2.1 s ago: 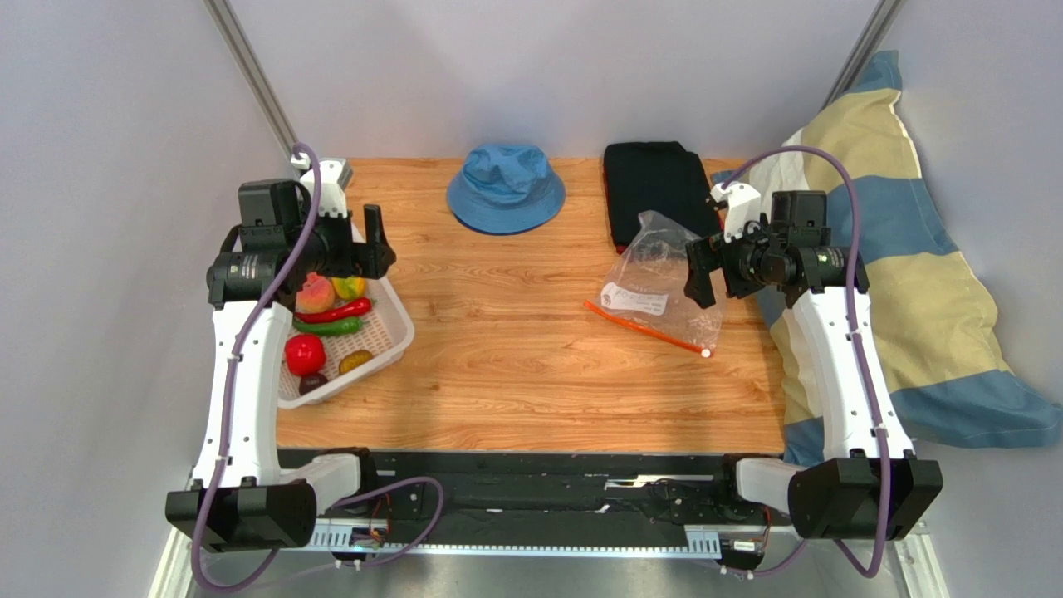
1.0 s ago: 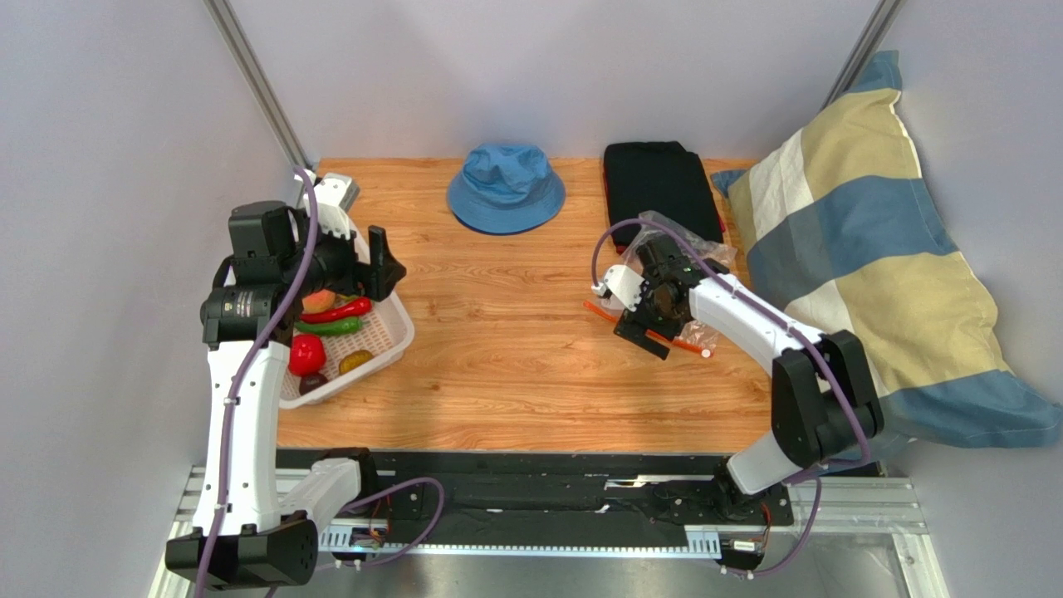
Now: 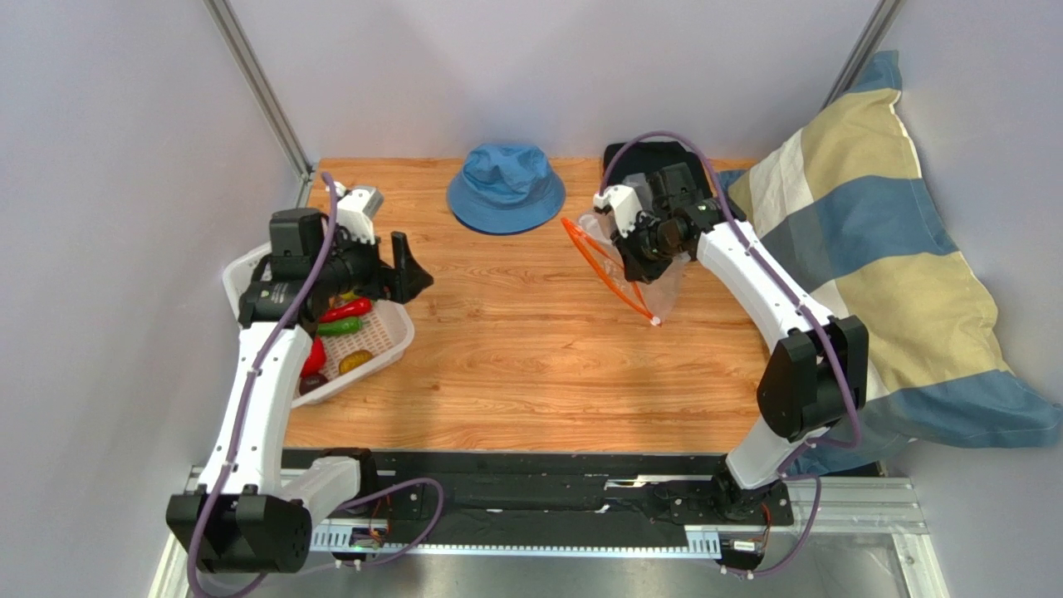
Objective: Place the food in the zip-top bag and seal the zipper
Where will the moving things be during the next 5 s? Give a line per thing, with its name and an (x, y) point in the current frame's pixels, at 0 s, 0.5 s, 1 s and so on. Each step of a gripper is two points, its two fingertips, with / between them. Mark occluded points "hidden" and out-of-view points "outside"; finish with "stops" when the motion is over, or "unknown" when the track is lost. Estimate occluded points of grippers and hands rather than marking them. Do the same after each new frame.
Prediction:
clear zip-top bag with orange zipper: (633, 262) (588, 256) (570, 266) (558, 276) (552, 278) (543, 284) (523, 301) (519, 304) (537, 287) (530, 290) (527, 289)
robot's left gripper: (396, 270)/(433, 278) (489, 271)/(516, 274) (546, 273)/(554, 273) (524, 293)/(524, 293) (536, 289)/(536, 289) (490, 275)/(490, 275) (443, 295)/(463, 300) (308, 243)/(350, 246) (285, 274)/(327, 276) (292, 288)/(329, 290) (298, 285)/(333, 286)
robot's right gripper: (627, 279)/(627, 279) (585, 267)/(585, 267) (569, 283)/(569, 283) (595, 278)/(602, 278) (551, 279)/(573, 268) (584, 277)/(584, 277) (566, 291)/(566, 291) (558, 294)/(558, 294) (561, 270)/(561, 270) (555, 286)/(555, 286) (546, 281)/(546, 281)

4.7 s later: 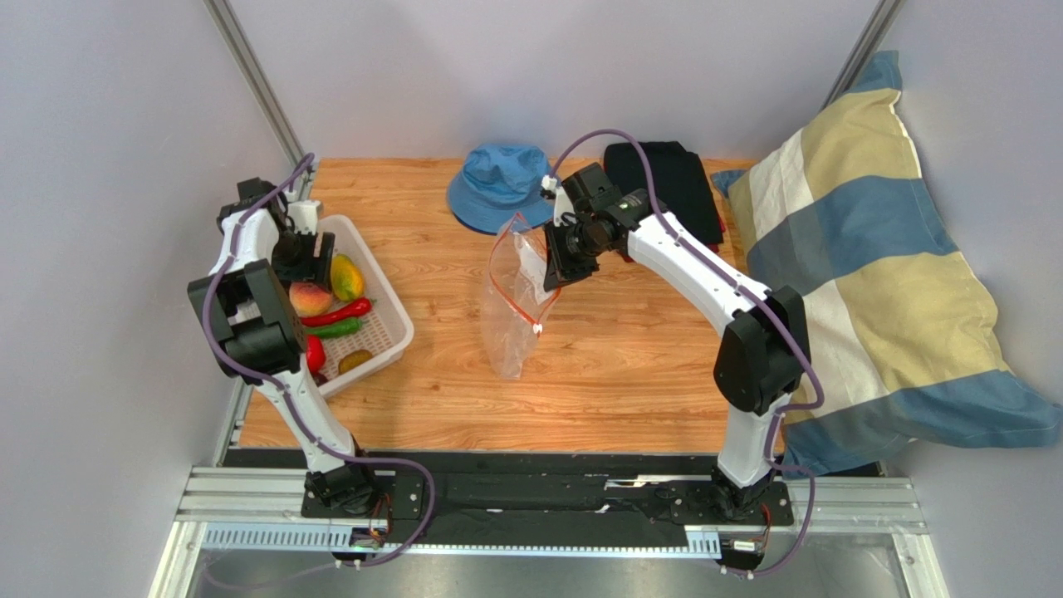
clear zip-top bag with orange zipper: (517, 299) (533, 282) (528, 295) (517, 299) (506, 294) (500, 291) (497, 289) (498, 291) (501, 290) (498, 296) (497, 298)
peach: (309, 296) (314, 276) (398, 243) (470, 256) (504, 301) (502, 316) (494, 316) (497, 307) (501, 294) (495, 299) (495, 302)
red apple: (304, 354) (304, 354) (304, 354) (304, 354) (304, 354) (304, 354) (304, 354) (306, 350) (350, 231) (500, 235) (490, 294)
robot's left gripper: (295, 288)/(329, 289) (297, 272)/(331, 273) (346, 228)/(377, 229) (479, 251)/(500, 260) (444, 263)/(478, 276) (324, 267)/(366, 275) (285, 330)/(319, 351) (290, 339)/(316, 362) (324, 221)/(349, 243) (492, 229)/(510, 252) (473, 260)/(499, 281)
robot's right gripper: (547, 287)/(547, 287) (557, 277)/(557, 277) (534, 280)/(534, 280) (511, 288)/(511, 288) (501, 273)/(501, 273) (506, 273)/(506, 273) (509, 276)/(509, 276) (512, 276)/(512, 276) (512, 275)/(512, 275) (505, 282)/(505, 282) (512, 284)/(512, 284)

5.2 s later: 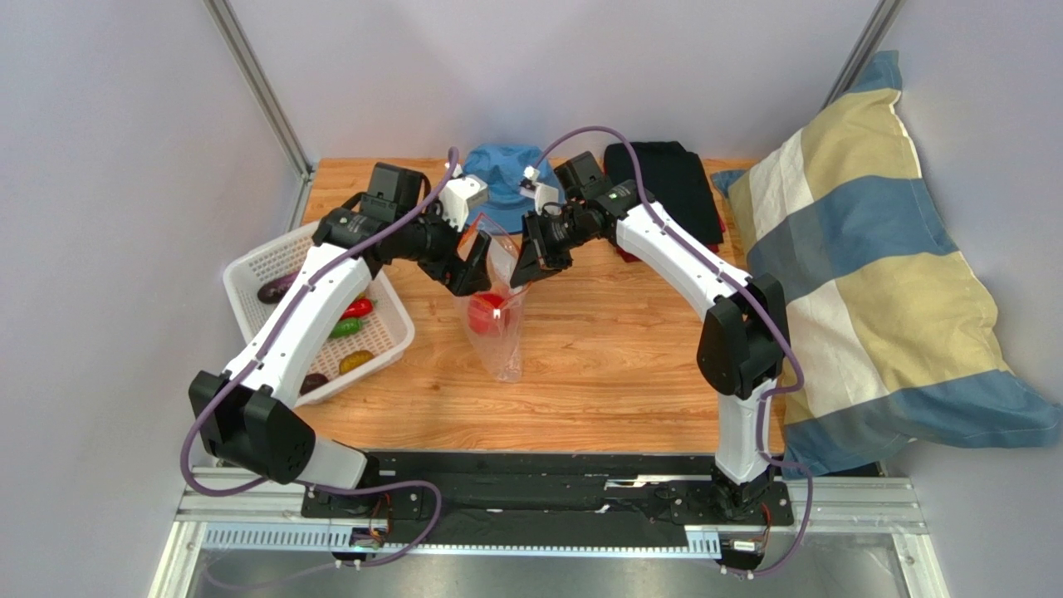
peach: (495, 302) (496, 300) (498, 297) (498, 297) (506, 289) stops
red apple: (487, 314) (493, 328) (497, 334) (497, 334) (511, 327) (512, 327) stops
purple eggplant: (291, 282) (291, 282) (291, 282) hidden hidden (316, 249) (332, 159) (469, 201) (486, 223) (488, 264) (501, 287)
robot's left gripper: (461, 259)/(491, 285) (312, 239)/(353, 259) (285, 256)/(308, 284) (293, 267)/(308, 294) (307, 281)/(319, 303) (308, 267)/(319, 282) (332, 169)/(350, 185) (467, 208)/(485, 219) (489, 233)/(508, 239) (485, 269)/(509, 276) (439, 238)/(479, 249)

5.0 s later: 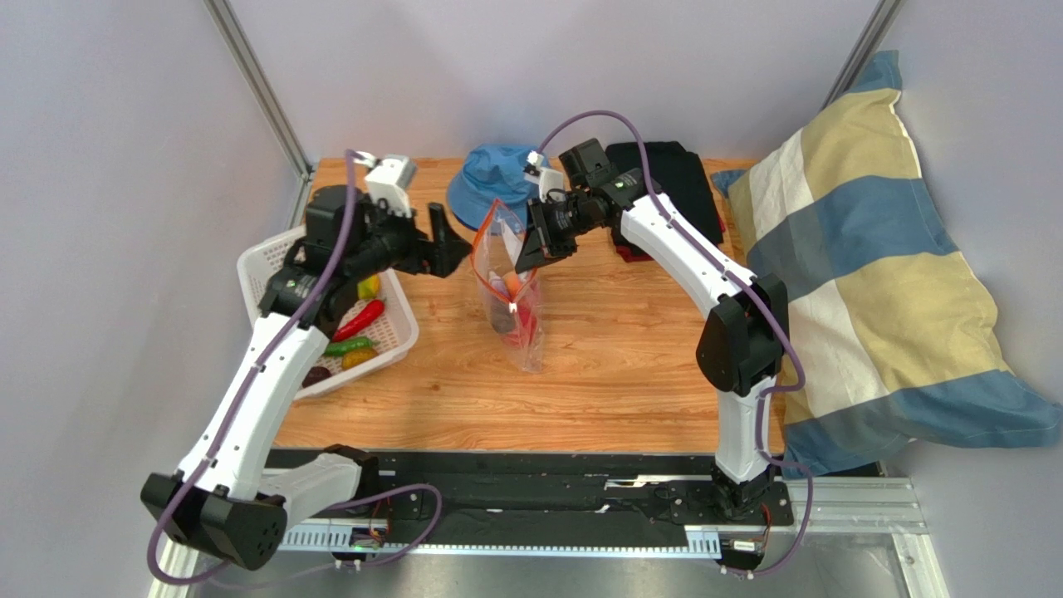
red apple: (520, 326) (520, 326) (520, 326) (520, 324) (520, 324) (520, 324) (525, 326) stops
yellow-green mango: (360, 277) (360, 277) (360, 277) (361, 269) (407, 185) (495, 233) (506, 263) (511, 278) stops
robot's left gripper: (429, 237)/(470, 245) (335, 269)/(369, 252) (339, 275)/(368, 259) (337, 275)/(363, 261) (388, 186)/(419, 181) (479, 228)/(509, 235) (481, 270)/(511, 276) (451, 239)/(492, 246) (329, 270)/(365, 285) (340, 287)/(364, 307) (359, 307)/(371, 318)

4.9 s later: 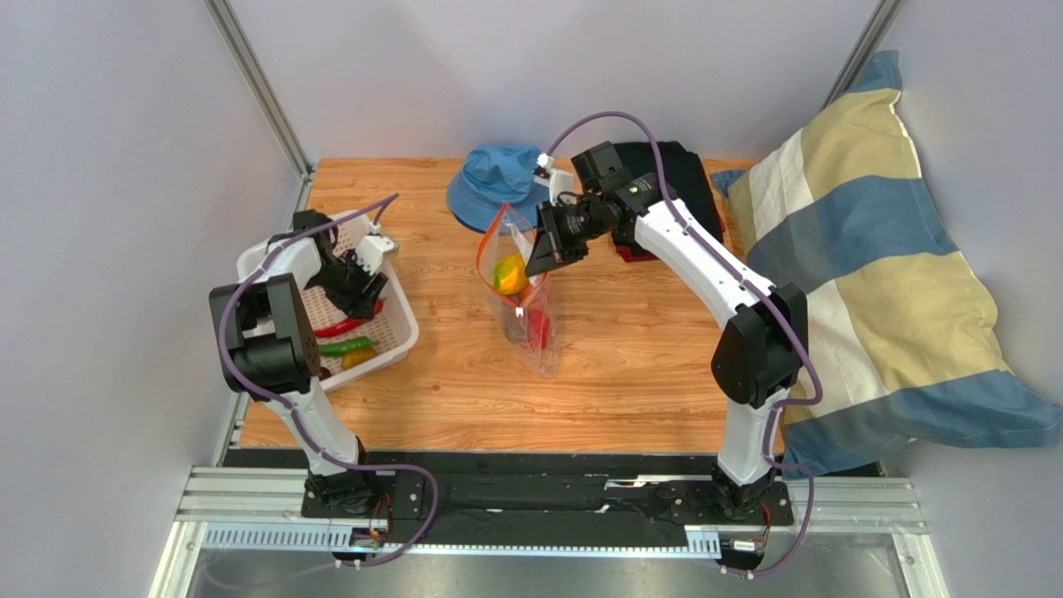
red chili pepper: (349, 322) (327, 273) (447, 238) (511, 230) (522, 281) (538, 316) (544, 326) stops
robot's left gripper: (359, 304)/(373, 318) (345, 257)/(354, 262) (456, 181)/(464, 185) (521, 205)/(529, 203) (521, 262)/(532, 260) (433, 220)/(473, 224) (340, 279)/(364, 299) (345, 313)/(354, 330) (365, 321)/(373, 339) (339, 291)/(350, 315) (334, 320)/(338, 347)

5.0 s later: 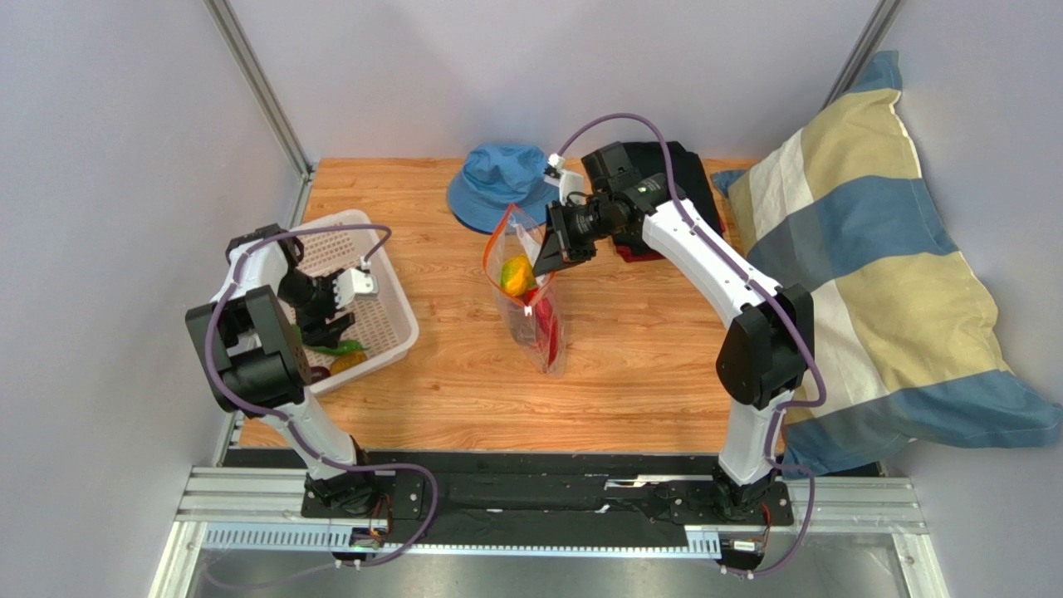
green chili pepper: (329, 346) (327, 317) (368, 191) (504, 210) (521, 261) (507, 263) (508, 265) (508, 266) stops
brown potato: (347, 360) (347, 360) (347, 360) (347, 360) (347, 360) (347, 360) (347, 360) (347, 359) (340, 346) (402, 227) (527, 249)
robot's left gripper: (334, 320)/(338, 347) (341, 324)/(343, 336) (378, 195)/(387, 205) (507, 190)/(517, 190) (523, 253)/(532, 248) (475, 231)/(512, 228) (343, 271)/(376, 286) (328, 339)/(352, 359) (336, 345)/(352, 358) (392, 203)/(409, 222) (522, 253)/(530, 277)

